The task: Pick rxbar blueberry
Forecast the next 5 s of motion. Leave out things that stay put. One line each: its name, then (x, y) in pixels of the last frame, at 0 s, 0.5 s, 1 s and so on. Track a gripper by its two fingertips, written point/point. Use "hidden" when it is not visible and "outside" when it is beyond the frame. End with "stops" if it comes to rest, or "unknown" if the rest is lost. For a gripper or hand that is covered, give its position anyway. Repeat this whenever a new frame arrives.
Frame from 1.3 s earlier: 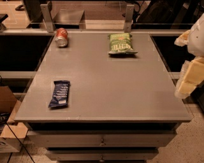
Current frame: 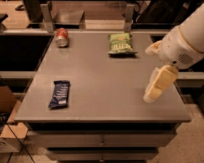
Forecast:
robot gripper: (148, 99)/(147, 51) (134, 104)/(133, 57) (129, 102)/(129, 57) (108, 101)/(109, 59) (88, 104)/(89, 63) (69, 109)/(69, 68) (58, 112)/(59, 72) (55, 114)/(56, 75) (56, 113)/(59, 77) (57, 110)/(59, 78) (57, 106)/(59, 79)

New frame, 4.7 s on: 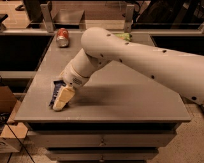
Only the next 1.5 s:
dark blue snack bar: (60, 93) (60, 93) (60, 89) (60, 85)
robot gripper: (57, 109)/(59, 78) (57, 105)/(59, 80) (57, 99)/(58, 78) (57, 94)/(57, 74)

